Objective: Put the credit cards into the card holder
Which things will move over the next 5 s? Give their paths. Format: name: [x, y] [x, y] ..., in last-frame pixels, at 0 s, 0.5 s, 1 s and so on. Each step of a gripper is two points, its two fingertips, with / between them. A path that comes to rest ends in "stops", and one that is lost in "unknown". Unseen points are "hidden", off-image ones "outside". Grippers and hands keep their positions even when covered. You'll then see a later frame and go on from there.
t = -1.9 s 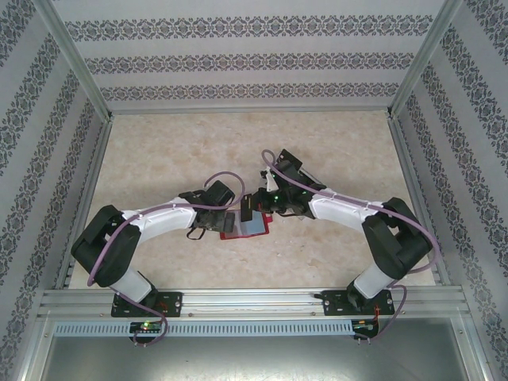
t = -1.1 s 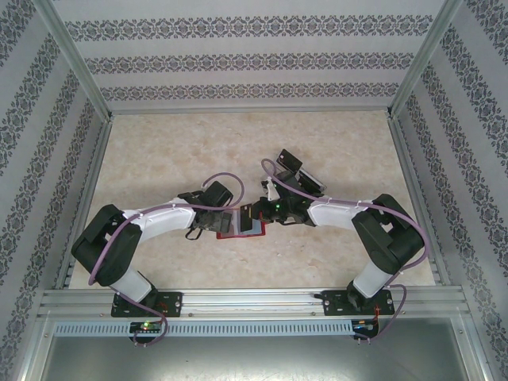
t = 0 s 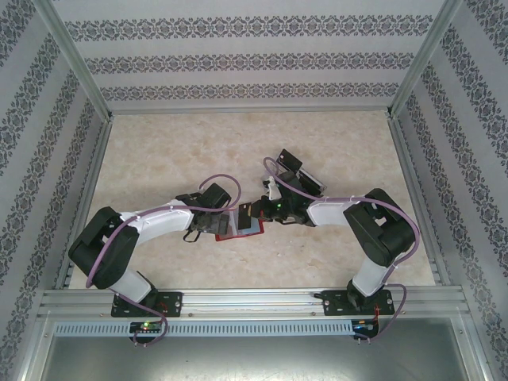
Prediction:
black credit card: [245, 216] [249, 219] [253, 222] [250, 218] [246, 214] [241, 214] [239, 215] [238, 217] stops
robot's left gripper: [192, 221]/[219, 225] [190, 220]/[218, 224] [188, 210]/[215, 214] [193, 204]/[220, 207] [194, 213]/[221, 217] stops
robot's right gripper: [249, 213]/[250, 213] [255, 215]/[255, 215] [261, 221]/[261, 221] [255, 214]/[256, 214] [251, 213]/[251, 213] [245, 210]/[246, 211] [245, 213]/[245, 213] [244, 215]/[244, 215] [242, 216]/[243, 216] stops

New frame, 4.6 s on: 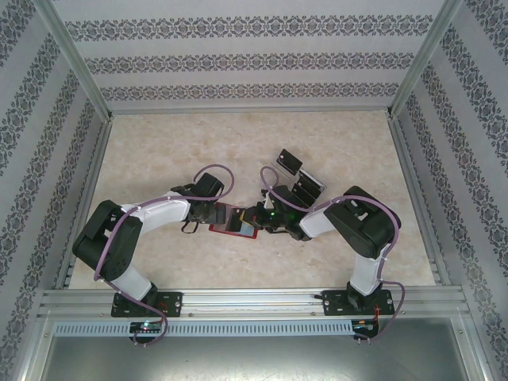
robot's right gripper: [241, 218]/[241, 218] [239, 218]/[239, 219] [235, 215]/[241, 220] [238, 218]/[247, 223] [242, 221]/[249, 225] [241, 218]/[243, 219] [247, 222]/[250, 223] [244, 222]/[247, 223] [243, 222]/[248, 223] [244, 223]/[251, 225] [238, 221]/[245, 223]

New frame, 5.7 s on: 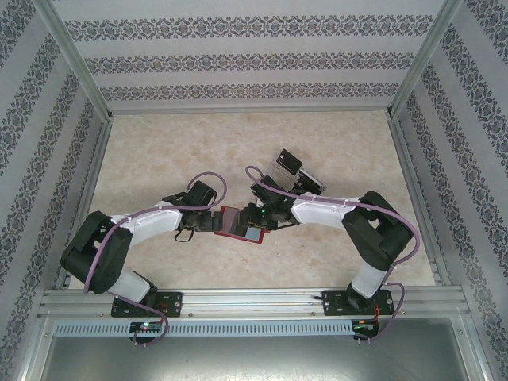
robot's left gripper: [190, 223]/[216, 224] [190, 223]/[216, 224] [190, 223]/[216, 223] [190, 223]/[216, 223] [190, 223]/[216, 223] [190, 223]/[216, 223] [191, 223]/[216, 223] [195, 225]/[217, 223] [204, 223]/[229, 221] [190, 215]/[216, 211] [192, 205]/[217, 203]
robot's right gripper: [242, 223]/[252, 225] [238, 223]/[247, 225] [238, 223]/[253, 224] [236, 224]/[252, 225] [231, 225]/[246, 225] [229, 224]/[245, 224] [235, 224]/[250, 224] [243, 223]/[255, 223] stops

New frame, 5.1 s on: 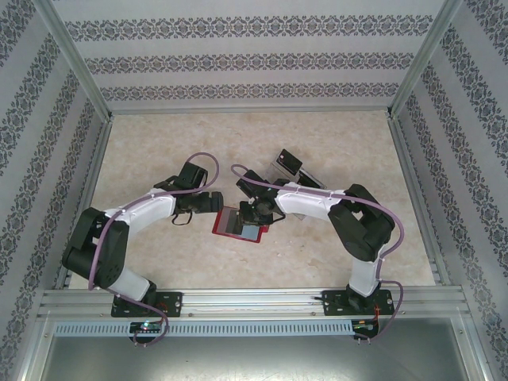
robot's right gripper: [244, 222]/[249, 223] [240, 221]/[245, 221] [240, 221]/[244, 221] [240, 221]/[245, 222] [238, 217]/[246, 218] [239, 221]/[247, 223] [235, 222]/[242, 222] [230, 222]/[236, 222] [236, 230]/[249, 229] [258, 225]/[274, 225] [273, 233]/[275, 233]

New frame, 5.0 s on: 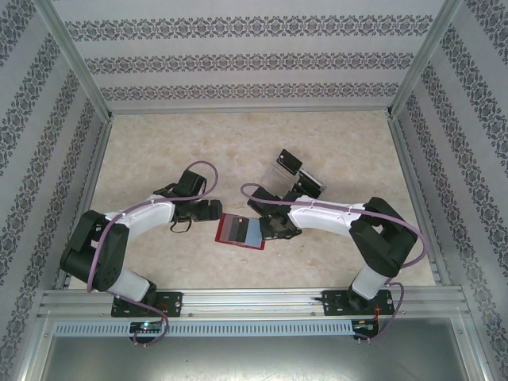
red card holder: [240, 231] [251, 233] stops
black credit card: [238, 229] [248, 233] stops
robot's left gripper: [194, 215]/[217, 213] [198, 214]/[221, 213] [204, 219]/[228, 221] [202, 222]/[226, 225] stops
robot's right gripper: [274, 233]/[275, 233] [283, 222]/[283, 222] [272, 214]/[284, 211] [261, 226]/[274, 225] [259, 229]/[272, 228] [260, 230]/[273, 229] [257, 232]/[269, 232] [255, 236]/[267, 236] [253, 234]/[264, 234] [250, 229]/[262, 229] [249, 230]/[261, 229]

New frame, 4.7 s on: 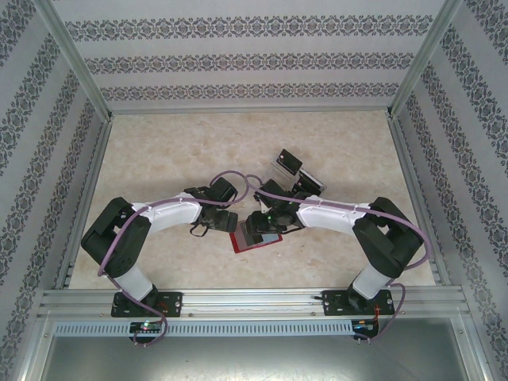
black credit card: [252, 233] [252, 233] [249, 234] [248, 234] [247, 234] [247, 235] [246, 235] [244, 236] [241, 237] stops
robot's right gripper: [250, 229]/[262, 229] [248, 229]/[260, 229] [243, 233]/[255, 231] [246, 231]/[259, 229] [255, 228]/[256, 228] [257, 229]/[258, 229] [256, 230]/[256, 230] [253, 231]/[253, 231] [250, 233]/[251, 233] [252, 234]/[252, 234] [254, 236]/[255, 236]

